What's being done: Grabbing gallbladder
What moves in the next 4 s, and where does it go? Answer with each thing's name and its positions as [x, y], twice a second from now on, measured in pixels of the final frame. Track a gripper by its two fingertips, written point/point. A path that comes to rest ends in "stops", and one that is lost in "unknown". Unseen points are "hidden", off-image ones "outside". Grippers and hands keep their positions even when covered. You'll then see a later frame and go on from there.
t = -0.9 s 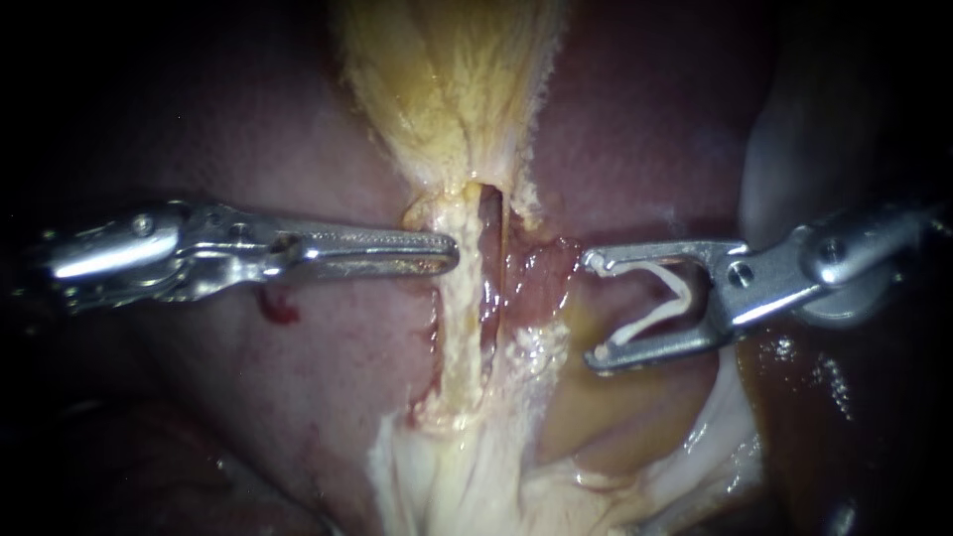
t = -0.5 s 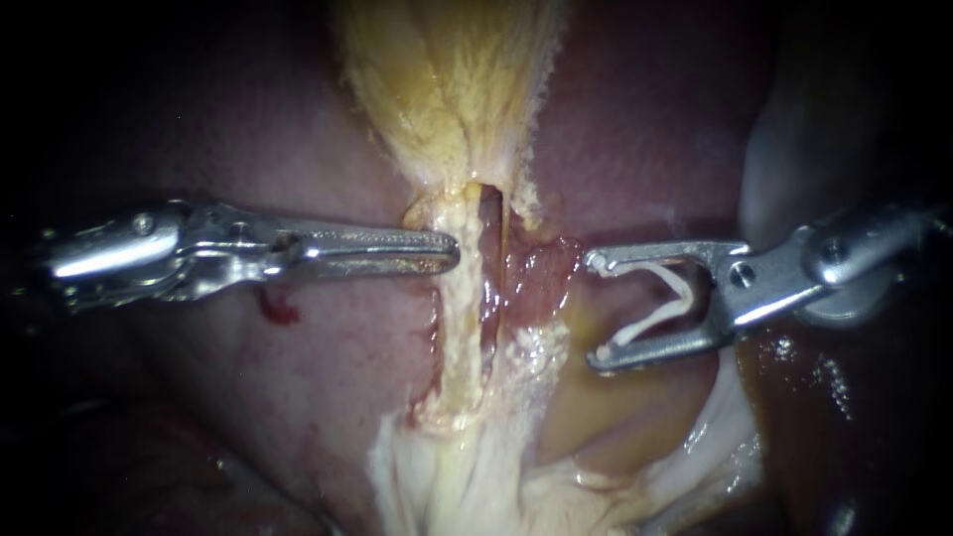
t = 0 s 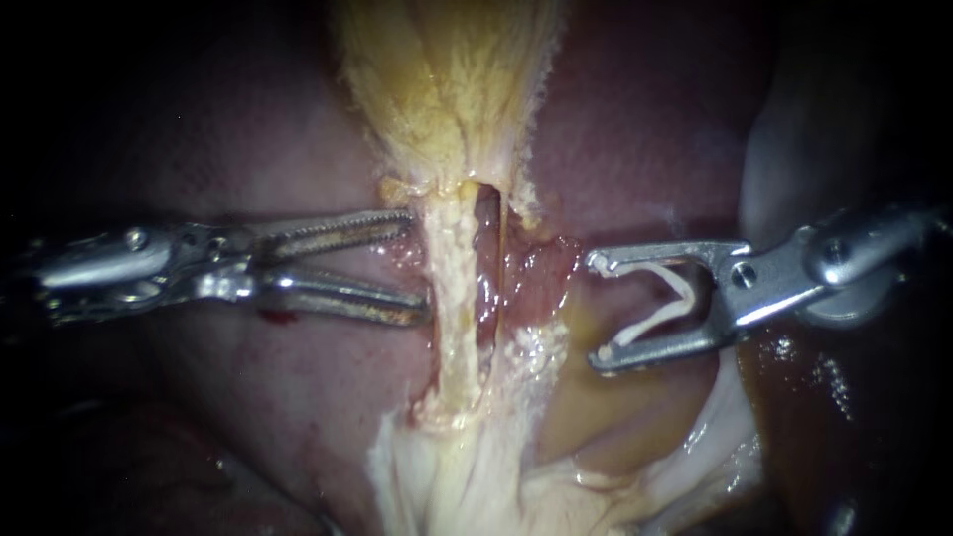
left gripper: [412, 222]/[427, 313] [386, 177]/[404, 277] [389, 149]/[407, 255] [412, 160]/[436, 275] [433, 186]/[453, 295] [438, 181]/[456, 261] [445, 187]/[455, 231] [437, 195]/[436, 212] [403, 180]/[399, 196]

